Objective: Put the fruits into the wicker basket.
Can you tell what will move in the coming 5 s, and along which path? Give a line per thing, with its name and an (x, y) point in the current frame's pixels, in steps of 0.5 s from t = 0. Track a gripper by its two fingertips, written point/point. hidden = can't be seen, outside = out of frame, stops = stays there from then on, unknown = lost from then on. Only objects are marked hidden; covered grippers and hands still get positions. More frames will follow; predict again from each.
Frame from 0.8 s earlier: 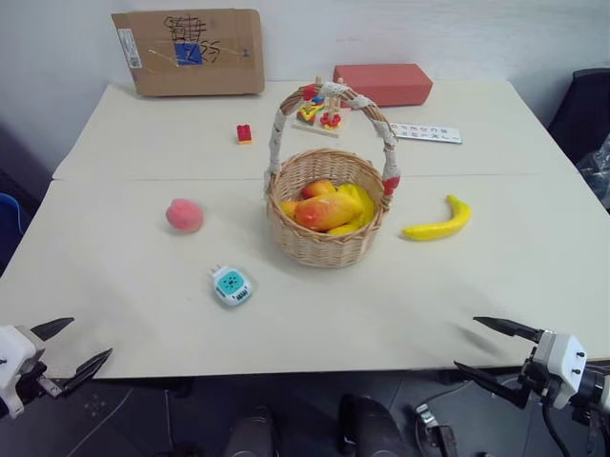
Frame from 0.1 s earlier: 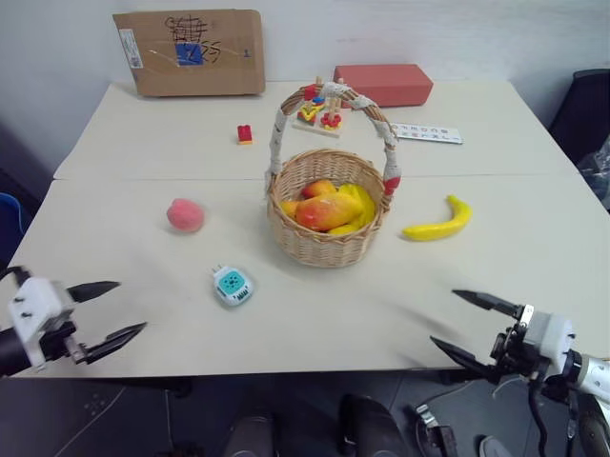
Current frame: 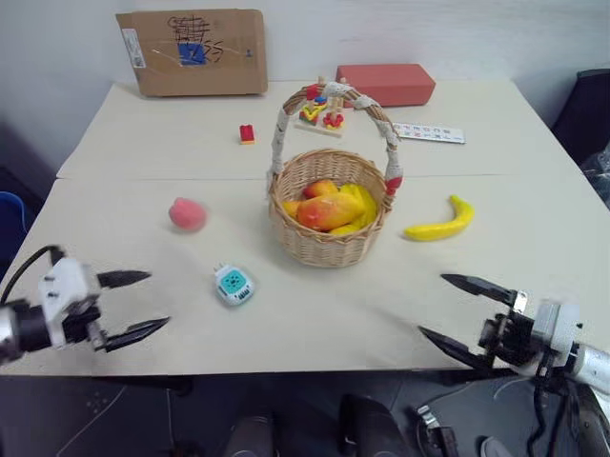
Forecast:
white and teal plug adapter: (234, 285) (228, 289) (174, 272) (93, 262) (59, 268) hidden hidden (51, 264) hidden hidden hidden
pink peach: (188, 214) (182, 215) (174, 218) (179, 216) (180, 215) (195, 201) (219, 178) (273, 170) (287, 187) (292, 202) (290, 201)
yellow banana: (444, 223) (439, 222) (432, 219) (437, 221) (438, 220) (441, 221) (445, 222) (445, 222) (440, 221) (430, 218) (430, 218)
wicker basket: (332, 193) (327, 193) (319, 193) (324, 192) (326, 192) (329, 192) (334, 191) (334, 191) (328, 191) (316, 192) (315, 191)
left gripper: (152, 274)/(171, 318) (238, 271)/(225, 314) (180, 258)/(187, 290) (101, 230)/(128, 252) (86, 185)/(125, 209) (129, 160)/(164, 185) (210, 148)/(230, 175) (268, 153)/(277, 190) (229, 200)/(235, 244) (193, 244)/(198, 293) (206, 241)/(213, 291)
right gripper: (439, 275)/(417, 326) (376, 264)/(371, 328) (365, 254)/(356, 320) (355, 238)/(345, 304) (370, 239)/(361, 301) (383, 230)/(370, 288) (395, 214)/(375, 269) (443, 230)/(413, 277) (520, 278)/(481, 314) (579, 305)/(535, 334) (489, 255)/(467, 282)

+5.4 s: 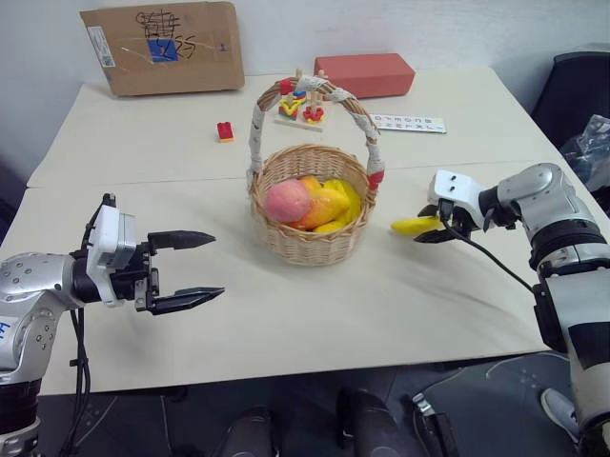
pink peach: (288, 201) (285, 201) hidden (274, 181) (276, 181) (281, 181) (279, 181) (286, 176) (355, 172) (437, 168) (499, 165)
yellow banana: (430, 218) (420, 232) (305, 202) (293, 183) (312, 191) (331, 213) (331, 212) (338, 210) (392, 209) (458, 209) (506, 208)
wicker basket: (314, 190) (311, 190) (313, 189) (309, 183) (308, 184) (312, 189) (311, 189) (320, 185) (384, 184) (461, 184) (518, 184)
left gripper: (216, 238)/(225, 289) (205, 235)/(219, 285) (193, 225)/(212, 271) (193, 223)/(214, 267) (195, 223)/(217, 267) (197, 223)/(219, 267) (196, 235)/(215, 276) (206, 221)/(226, 264) (209, 223)/(229, 266) (211, 230)/(229, 271) (202, 256)/(219, 295)
right gripper: (417, 215)/(413, 240) (411, 224)/(405, 241) (307, 186)/(294, 208) (283, 165)/(275, 181) (295, 176)/(289, 201) (314, 204)/(304, 249) (386, 163)/(360, 194) (375, 145)/(363, 156) (439, 167)/(420, 179) (524, 195)/(491, 213) (563, 247)/(526, 276)

